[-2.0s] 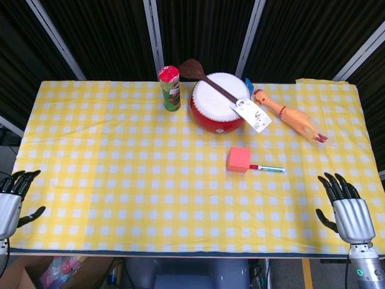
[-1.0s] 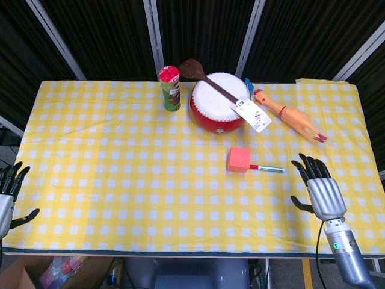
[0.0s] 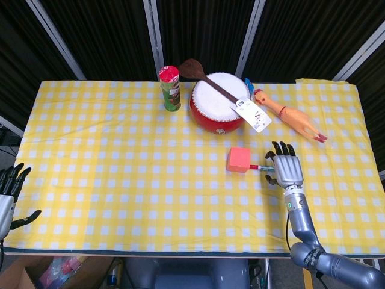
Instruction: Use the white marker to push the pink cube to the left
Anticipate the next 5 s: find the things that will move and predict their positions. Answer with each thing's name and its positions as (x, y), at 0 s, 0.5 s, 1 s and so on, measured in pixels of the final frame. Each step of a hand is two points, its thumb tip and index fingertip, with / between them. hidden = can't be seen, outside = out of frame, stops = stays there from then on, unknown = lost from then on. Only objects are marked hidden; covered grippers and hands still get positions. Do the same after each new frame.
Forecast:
pink cube: (239, 160) (239, 160) (239, 160) (239, 160) (238, 160) (238, 160) (236, 160) (230, 160) (234, 160) stops
white marker with red cap: (267, 169) (267, 169) (267, 169) (267, 169) (266, 167) (271, 161) (265, 161) (257, 162) (262, 160) (266, 160) (270, 160)
right robot hand: (266, 175)/(266, 158) (271, 172)/(272, 156) (268, 171)/(269, 158) (268, 172)/(268, 164) (267, 169)/(268, 164) (276, 164)/(276, 159) (268, 164)/(269, 159) (259, 164)/(260, 159) (266, 163)/(267, 158) (270, 163)/(271, 157) (275, 163)/(276, 158)

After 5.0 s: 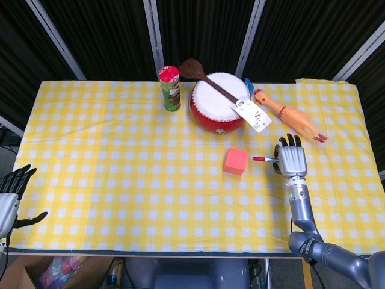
pink cube: (235, 161) (235, 161) (224, 163) (210, 167) (206, 168) (206, 168) (206, 168) (199, 165) (191, 165) (187, 164) (185, 165)
white marker with red cap: (270, 160) (265, 161) (252, 163) (238, 169) (239, 170) (245, 173) (237, 173) (226, 171) (218, 172) (210, 174) (208, 175)
right robot hand: (275, 163)/(276, 158) (268, 164)/(269, 158) (256, 166)/(256, 161) (243, 172)/(243, 166) (245, 173)/(244, 167) (250, 176)/(250, 170) (242, 177)/(242, 170) (231, 174)/(231, 168) (222, 175)/(222, 169) (215, 177)/(215, 171) (213, 178)/(212, 172)

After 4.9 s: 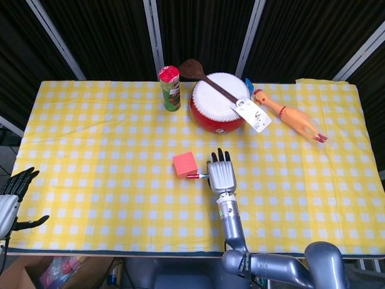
pink cube: (185, 165) (185, 165) (185, 165) (185, 165) (178, 166) (171, 165) (165, 163) (162, 163) stops
white marker with red cap: (205, 176) (222, 169) (229, 164) (222, 164) (206, 169) (197, 170) (188, 170) (184, 170) (196, 169) (237, 165) (253, 169)
left robot hand: (49, 216)/(39, 171) (49, 217)/(40, 172) (50, 217)/(41, 172) (51, 217)/(42, 172) (51, 218)/(43, 173) (52, 218)/(44, 173) (53, 218)/(45, 173) (53, 219)/(45, 174) (52, 219)/(44, 174) (54, 221)/(47, 176) (56, 221)/(49, 176)
right robot hand: (209, 179)/(209, 173) (227, 173)/(226, 166) (234, 167)/(233, 161) (227, 167)/(227, 161) (211, 172)/(210, 166) (202, 173)/(200, 167) (194, 173)/(192, 166) (190, 172)/(188, 166) (202, 172)/(200, 165) (243, 168)/(242, 161) (258, 172)/(258, 165)

